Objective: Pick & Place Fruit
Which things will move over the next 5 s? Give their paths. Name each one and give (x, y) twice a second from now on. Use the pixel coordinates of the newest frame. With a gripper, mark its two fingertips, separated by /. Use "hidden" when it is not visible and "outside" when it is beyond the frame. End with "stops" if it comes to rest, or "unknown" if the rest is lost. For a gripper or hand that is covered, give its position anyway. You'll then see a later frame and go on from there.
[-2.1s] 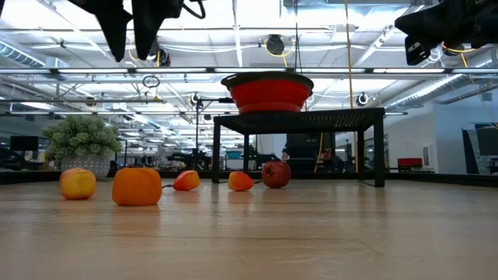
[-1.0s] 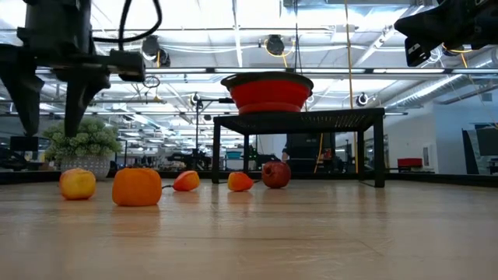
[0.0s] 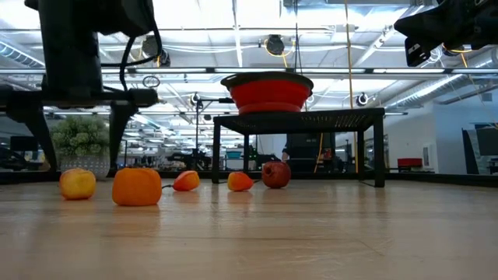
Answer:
small orange: (72, 181) (72, 181) (72, 181) (72, 181) (70, 181) (144, 119) (200, 43) hidden hidden hidden hidden
robot's left gripper: (53, 172)/(108, 165) (42, 188)/(95, 183) (46, 197)/(98, 190) (46, 197)/(92, 192) (63, 194)/(86, 191) (146, 132)/(160, 123) outside outside outside outside outside

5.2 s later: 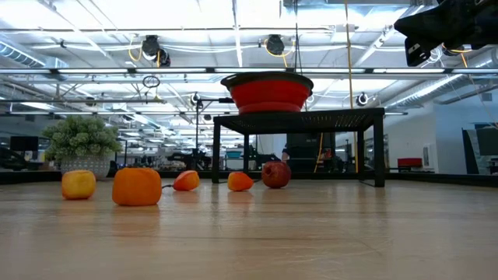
small orange: hidden (234, 0) (244, 19) (253, 52) hidden hidden hidden hidden hidden hidden hidden
robot's left gripper: outside outside (249, 19)/(255, 14) (262, 55)/(268, 50) (258, 77)/(264, 73) (256, 81)/(262, 76) (255, 68)/(264, 60) (261, 12)/outside (244, 1)/outside (223, 51)/(234, 37) (188, 111)/(199, 107)

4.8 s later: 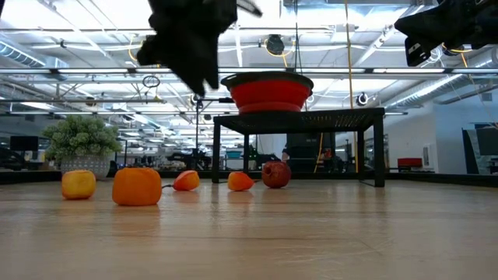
red-orange pear: (186, 181) (186, 181) (186, 181) (186, 181) (184, 181) (184, 181) (184, 180) (184, 180) (193, 155) hidden hidden
robot's left gripper: (206, 96)/(217, 89) (179, 122)/(194, 119) (158, 150)/(179, 153) (172, 166)/(193, 168) (175, 177)/(195, 179) (175, 182)/(193, 184) (183, 181)/(194, 182) (184, 182)/(192, 182) (191, 175)/(198, 173) (245, 68)/(250, 57) outside

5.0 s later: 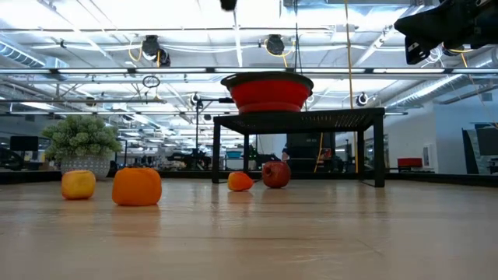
robot's left gripper: outside outside outside outside outside outside outside outside outside outside (276, 6)/outside
robot's right gripper: (395, 28)/(395, 28) (395, 27)/(395, 27) (395, 27)/(395, 27) outside outside outside outside outside outside outside outside

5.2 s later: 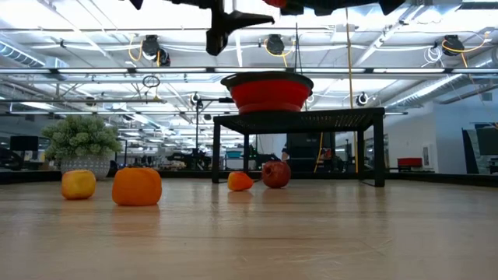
red-orange pear: (276, 0) (279, 0) (304, 0) (300, 17) (295, 24) (291, 4) (279, 12) (275, 41) hidden hidden hidden
robot's left gripper: (275, 17)/outside (269, 42)/outside (269, 42)/(278, 9) (271, 26)/(274, 18) (272, 21)/(272, 21) (271, 24)/(272, 23) (267, 36)/(267, 36) (253, 34)/(253, 34) (218, 13)/(218, 12) (171, 13)/(171, 13) (144, 34)/(144, 34)
robot's right gripper: outside outside outside (293, 23)/(292, 23) (288, 22)/(289, 26) outside/(285, 6) (276, 3)/(274, 14) (272, 33)/(272, 41) (274, 58)/(275, 64) (277, 74)/(279, 78) (277, 77)/(279, 81)

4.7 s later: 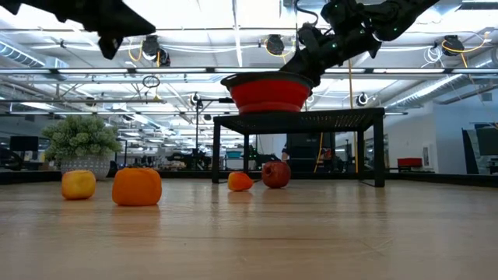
robot's left gripper: (157, 29)/(157, 28) (142, 36)/(142, 35) (142, 37)/(142, 37) (142, 36)/(142, 36) (142, 36)/(141, 35) (142, 35)/(142, 35) (153, 19)/(153, 19) (182, 23)/(182, 23) (207, 14)/(207, 13) (203, 26)/(203, 26) (171, 32)/(171, 32)
robot's right gripper: (276, 73)/(277, 77) (277, 78)/(279, 82) (277, 77)/(280, 82) (277, 56)/(279, 60) (293, 20)/(293, 20) (318, 6)/(318, 6) (340, 12)/(340, 12) (363, 26)/(363, 26) (383, 33)/(383, 33) (391, 43)/(391, 43) (389, 61)/(389, 61)

